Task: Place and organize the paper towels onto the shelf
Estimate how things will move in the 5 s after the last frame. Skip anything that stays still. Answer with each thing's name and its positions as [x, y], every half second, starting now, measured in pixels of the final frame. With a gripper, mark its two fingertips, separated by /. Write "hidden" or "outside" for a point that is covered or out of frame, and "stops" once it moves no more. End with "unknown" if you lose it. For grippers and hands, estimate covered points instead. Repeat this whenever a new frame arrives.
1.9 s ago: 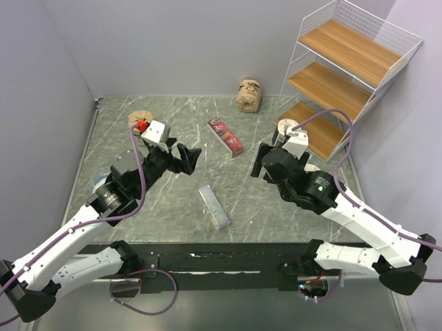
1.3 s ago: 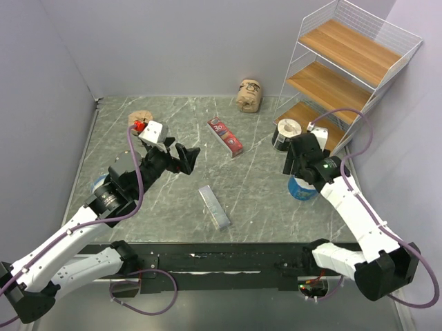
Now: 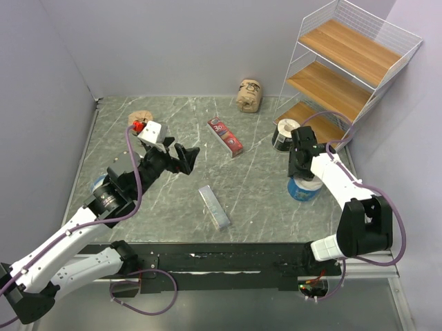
blue-wrapped paper towel roll: [305, 183] [294, 177] hidden [352, 41] [349, 32] [347, 25] [347, 23] stops
robot's left gripper: [175, 138]/[199, 148] [175, 138]/[199, 148] [174, 138]/[198, 147] [173, 138]/[198, 147] [171, 138]/[196, 147] [171, 138]/[196, 148] [168, 136]/[192, 145] [165, 135]/[190, 143] [163, 135]/[188, 140] [127, 163]/[149, 149] [106, 183]/[122, 164]
robot's right gripper: [294, 177]/[303, 178] [281, 169]/[290, 167] [291, 109]/[303, 103] [333, 50]/[346, 42] [330, 46]/[342, 38] [327, 36]/[338, 28] [326, 31]/[344, 17] [327, 24]/[348, 9] [291, 84]/[316, 76] [265, 170]/[286, 168] [273, 177]/[294, 180]

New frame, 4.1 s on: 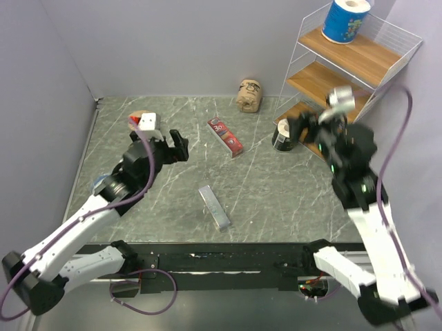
robot's left gripper: [161, 140]/[186, 139] [116, 169]/[136, 152] [104, 186]/[118, 167] [95, 201]/[104, 180] [88, 198]/[97, 175] [101, 207]/[109, 187] [103, 208]/[109, 187] [87, 203]/[94, 177] [97, 216]/[105, 192] [102, 217]/[108, 196] [100, 209]/[104, 198]
robot's right gripper: [287, 116]/[308, 112] [266, 176]/[286, 175] [274, 178]/[295, 181] stops

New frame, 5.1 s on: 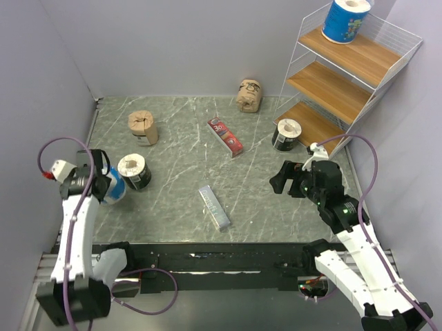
blue paper towel roll with loose clear plastic: [108, 184] [170, 161] [228, 170] [253, 184] [255, 185] [255, 185] [255, 185] [255, 185] [258, 177] [276, 130] [323, 72]
robot's left gripper: [96, 197]/[101, 186] [140, 156]/[149, 151] [225, 162]/[236, 163] [238, 172]/[259, 178] [191, 122]/[215, 123] [149, 140]/[175, 139] [144, 136]/[171, 133] stops
robot's right gripper: [271, 179]/[292, 182] [273, 177]/[294, 179] [283, 173]/[304, 179] [284, 175]/[305, 181] [264, 179]/[284, 180] [241, 183]/[259, 176] [238, 188]/[254, 179] [239, 191]/[251, 183] [243, 190]/[251, 184] [253, 137]/[262, 129] [303, 86]/[314, 76]

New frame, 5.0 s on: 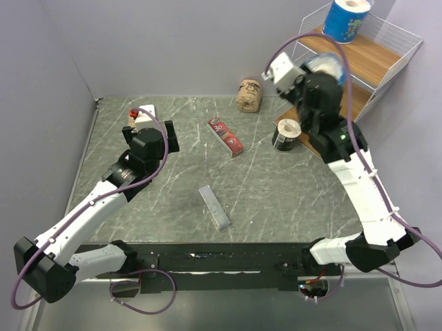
blue paper towel roll with loose clear plastic: [323, 72] [344, 51] [357, 40] [364, 40] [377, 34] [388, 29] stops
robot's right gripper: [303, 86]/[314, 76] [327, 60]/[340, 50] [335, 53]/[348, 44] [342, 53]/[354, 44] [350, 43]/[370, 30] [354, 29]/[380, 15] [293, 73]/[318, 57] [267, 127]/[286, 121] [253, 116]/[269, 107] [254, 108]/[268, 99] [269, 135]/[284, 128]

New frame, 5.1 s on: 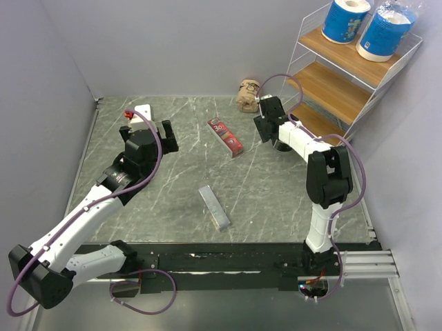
black-wrapped paper roll: [287, 135] [287, 135] [287, 135] [287, 135] [287, 135] [295, 128] [312, 104] [330, 91] [345, 91] stops
robot's right gripper: [269, 137]/[284, 131] [270, 135]/[285, 129] [275, 128]/[291, 122] [273, 135]/[288, 129] [277, 135]/[286, 131] [283, 126]/[291, 121] [302, 102]/[311, 96] [314, 98]/[323, 92] [325, 93]/[339, 84] [320, 89]/[335, 78] [317, 92]/[324, 87]

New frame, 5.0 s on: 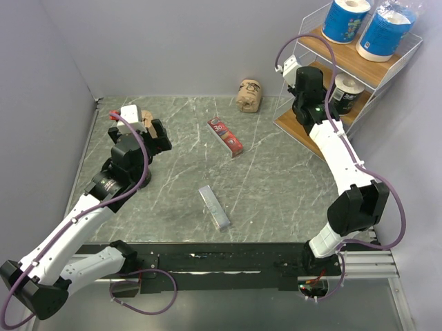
black-wrapped paper roll: [135, 172] [135, 172] [135, 172] [135, 172] [135, 172] [135, 172] [137, 171] [144, 169] [170, 156] [219, 160] [247, 179]
robot's left gripper: [137, 134]/[164, 129] [137, 134]/[164, 129] [137, 134]/[164, 129] [135, 135]/[162, 129] [114, 150]/[134, 136] [105, 170]/[119, 152] [119, 182]/[132, 166] [124, 177]/[132, 167] [153, 158]/[160, 153] [225, 161]/[233, 160] [230, 170]/[250, 169]
robot's right gripper: [317, 92]/[324, 87] [329, 94]/[335, 90] [337, 90]/[343, 86] [291, 90]/[300, 83] [245, 146]/[270, 132] [240, 172]/[264, 159] [241, 173]/[265, 160] [242, 172]/[267, 160] [251, 171]/[277, 160] [270, 168]/[298, 163] [270, 168]/[297, 163]

